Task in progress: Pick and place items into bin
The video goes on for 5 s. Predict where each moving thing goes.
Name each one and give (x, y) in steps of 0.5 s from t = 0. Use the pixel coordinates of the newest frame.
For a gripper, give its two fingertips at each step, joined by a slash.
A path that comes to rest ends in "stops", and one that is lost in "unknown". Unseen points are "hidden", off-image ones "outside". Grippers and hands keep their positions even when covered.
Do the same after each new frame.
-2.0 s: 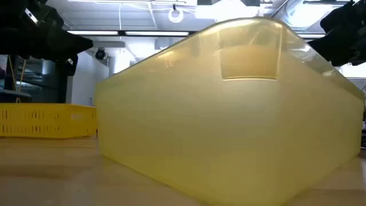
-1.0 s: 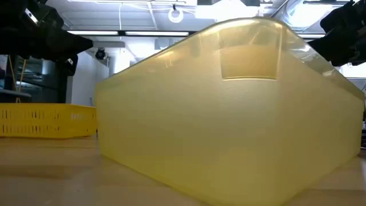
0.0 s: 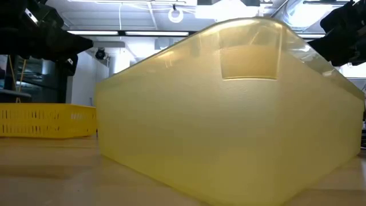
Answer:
left gripper: (93, 42)/(92, 46) (93, 42)/(92, 46) (93, 42)/(92, 46) (95, 43)/(94, 46) (95, 41)/(94, 44) (96, 42)/(95, 46) outside outside outside (88, 6)/(90, 6) (90, 10)/(93, 10)
right gripper: (307, 42)/(308, 46) (307, 42)/(308, 46) (307, 42)/(308, 46) (307, 42)/(308, 46) (306, 41)/(307, 45) (300, 38)/(302, 42) outside outside outside (253, 9)/(281, 17) (275, 36)/(306, 49)

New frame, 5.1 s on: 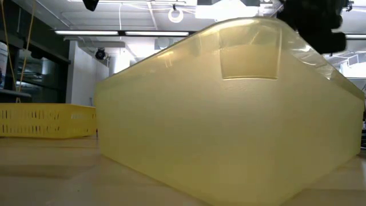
coiled black cable: hidden hidden hidden hidden hidden hidden (198, 5) (189, 1) hidden hidden hidden
left gripper: (90, 10)/(94, 10) (89, 10)/(93, 11) (89, 10)/(93, 11) (89, 10)/(93, 11) (89, 10)/(92, 11) (89, 10)/(92, 11) (98, 6)/(102, 7) (116, 13)/(120, 13) (132, 16)/(149, 2) (139, 18)/(159, 0) (143, 20)/(166, 0)
right gripper: (280, 43)/(312, 57) (320, 95)/(349, 101) (326, 116)/(353, 120) (326, 129)/(352, 132) (321, 122)/(331, 123) (266, 72)/(274, 72) (217, 15)/(239, 22) (203, 1)/(221, 6) outside outside outside

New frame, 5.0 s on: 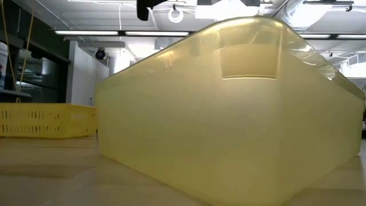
coiled black cable: hidden hidden hidden (113, 3) (93, 14) (75, 58) (73, 78) (78, 76) (73, 79) (74, 80) (78, 82)
left gripper: (143, 20)/(166, 0) (142, 19)/(151, 10) (123, 19)/(129, 12) (90, 20)/(100, 6) (62, 35)/(71, 30) (47, 65)/(57, 62) (50, 80)/(60, 77) (55, 80)/(65, 77) (51, 83)/(60, 81) (55, 86)/(65, 84) (61, 90)/(71, 87)
right gripper: outside outside outside (217, 0)/(232, 3) (218, 0)/(236, 7) (218, 0)/(237, 8) (218, 0)/(237, 9) (215, 0)/(238, 10) (213, 0)/(239, 10) (211, 1)/(239, 10) (210, 1)/(240, 10)

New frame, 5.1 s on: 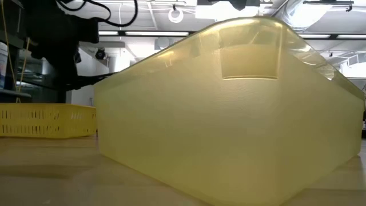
coiled black cable: (79, 82) (72, 88) (65, 95) (58, 101) (53, 113) (49, 122) stops
left gripper: (62, 90)/(72, 88) (48, 97)/(59, 94) (35, 105)/(45, 101) (22, 112)/(31, 108) (42, 93)/(52, 82) (61, 80)/(71, 63) (73, 84)/(83, 71) (85, 87)/(96, 79) (95, 92)/(107, 87) (95, 100)/(110, 95) (96, 108)/(114, 103)
right gripper: (209, 1)/(240, 10) (209, 1)/(240, 10) (209, 1)/(240, 10) (209, 1)/(240, 10) (213, 5)/(243, 13) (218, 12)/(247, 19) (224, 30)/(252, 36) (230, 48)/(256, 53) (234, 64)/(260, 67) (233, 69)/(259, 72) (232, 74)/(257, 77)

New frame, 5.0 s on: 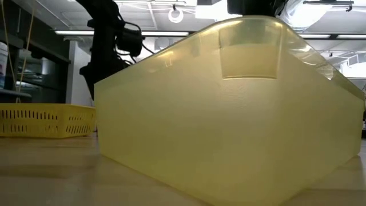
small dark grey item: hidden hidden hidden hidden hidden hidden hidden hidden (144, 52) (177, 17) (203, 13)
left gripper: (96, 108)/(114, 103) (96, 114)/(114, 110) (96, 121)/(114, 117) (96, 124)/(112, 121) (97, 126)/(109, 124) (97, 129)/(106, 128) (96, 128)/(104, 127) (111, 100)/(120, 98) (139, 56)/(150, 52) (171, 24)/(186, 15) (195, 20)/(212, 10)
right gripper: (232, 74)/(257, 77) (231, 76)/(257, 79) (230, 77)/(256, 80) (230, 77)/(255, 80) (229, 77)/(255, 80) (229, 77)/(255, 80) (229, 75)/(254, 78) (231, 48)/(261, 54) (241, 13)/(275, 23) (271, 8)/(301, 16) (285, 1)/(311, 10)

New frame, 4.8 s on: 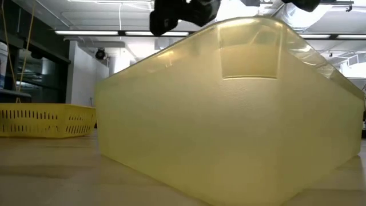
translucent yellow plastic bin: (233, 112) (233, 112) (233, 112) (233, 112) (232, 112) (229, 112) (226, 113) stops
small dark grey item: (201, 11) (207, 18) hidden hidden hidden hidden hidden hidden hidden hidden hidden
left gripper: (194, 17)/(210, 7) (197, 27)/(214, 18) (170, 79)/(184, 72) (170, 105)/(184, 100) (171, 117)/(187, 111) (169, 122)/(188, 117) (159, 119)/(194, 110) (147, 95)/(182, 89) (135, 94)/(166, 90) (120, 96)/(147, 95) (96, 96)/(125, 97)
right gripper: (283, 1)/(309, 11) (291, 0)/(315, 7) (293, 0)/(316, 6) (293, 0)/(316, 6) (293, 0)/(316, 6) (293, 0)/(316, 6) (293, 0)/(316, 6) (293, 0)/(316, 6) (291, 0)/(315, 5) (276, 1)/(305, 7) (258, 5)/(290, 13)

